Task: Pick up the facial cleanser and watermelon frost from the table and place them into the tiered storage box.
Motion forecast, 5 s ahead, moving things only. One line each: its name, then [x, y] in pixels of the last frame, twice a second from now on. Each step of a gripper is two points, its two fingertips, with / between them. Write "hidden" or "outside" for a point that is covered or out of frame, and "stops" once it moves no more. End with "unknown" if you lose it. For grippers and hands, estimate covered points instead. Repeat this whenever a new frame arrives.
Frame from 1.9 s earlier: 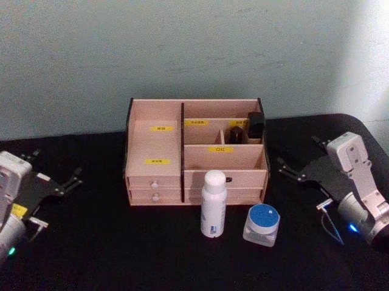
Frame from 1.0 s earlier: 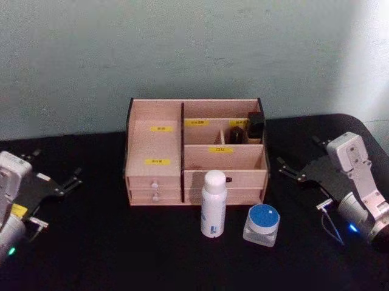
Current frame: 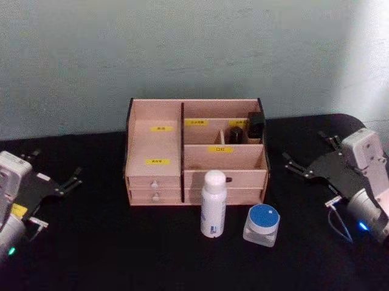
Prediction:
robot's right gripper: [287, 155]/[320, 135] [289, 171]/[319, 145] [267, 208]/[290, 173] [246, 226]/[265, 189] [232, 227]/[250, 193] [217, 220]/[236, 189] [208, 213]/[227, 184] [204, 209]/[224, 181] [202, 211]/[221, 183] [202, 211]/[221, 183] [204, 206]/[218, 186]

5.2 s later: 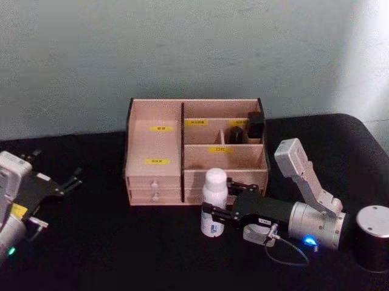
white cleanser bottle: [214, 202] [215, 202] [220, 181] [221, 135] [217, 109] [214, 110] [213, 116] [212, 123] [212, 126] [212, 126] [207, 126]
robot's right gripper: [205, 205]/[217, 188] [206, 204]/[217, 188] [211, 195]/[221, 178] [214, 127]/[228, 113] [206, 107]/[221, 94] [205, 106]/[220, 95] [203, 115]/[218, 104] [202, 125]/[216, 114] [203, 127]/[217, 117] [203, 127]/[217, 117] [199, 131]/[221, 114]

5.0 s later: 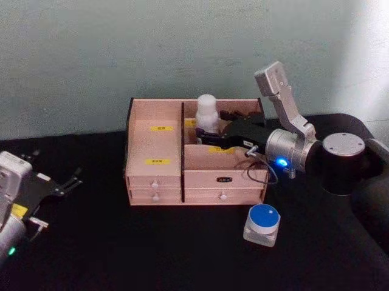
robot's right gripper: [199, 131]/[221, 114] [198, 130]/[222, 112] [209, 121]/[234, 103] [230, 143]/[254, 122] [249, 187]/[270, 161] [256, 212]/[277, 186] [256, 223]/[276, 196] [255, 228]/[275, 201] [254, 234]/[273, 208] [253, 231]/[273, 206] [253, 230]/[273, 205]

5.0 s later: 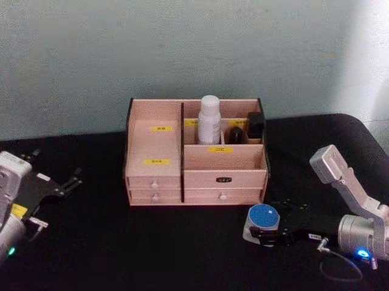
clear jar with blue lid: [262, 226] [262, 226] [262, 226] [256, 224] [237, 207] [211, 182] [192, 164] [176, 149] [166, 143] [160, 144] [159, 144]
robot's right gripper: [253, 230]/[273, 205] [254, 228]/[271, 207] [255, 226]/[270, 208] [252, 232]/[266, 212] [235, 210]/[247, 189] [206, 184]/[220, 164] [185, 162]/[199, 142] [168, 147]/[183, 130] [156, 140]/[172, 124] [150, 144]/[165, 128] [152, 143]/[168, 128]

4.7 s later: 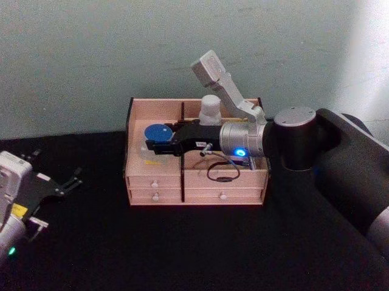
robot's right gripper: [150, 143]/[165, 128] [152, 143]/[168, 128] [153, 143]/[169, 128] [150, 146]/[172, 126] [151, 142]/[173, 122] [160, 136]/[181, 114] [198, 166]/[217, 140] [263, 131]/[294, 113] [307, 115]/[348, 106] [301, 138]/[339, 131] [301, 139]/[339, 131]

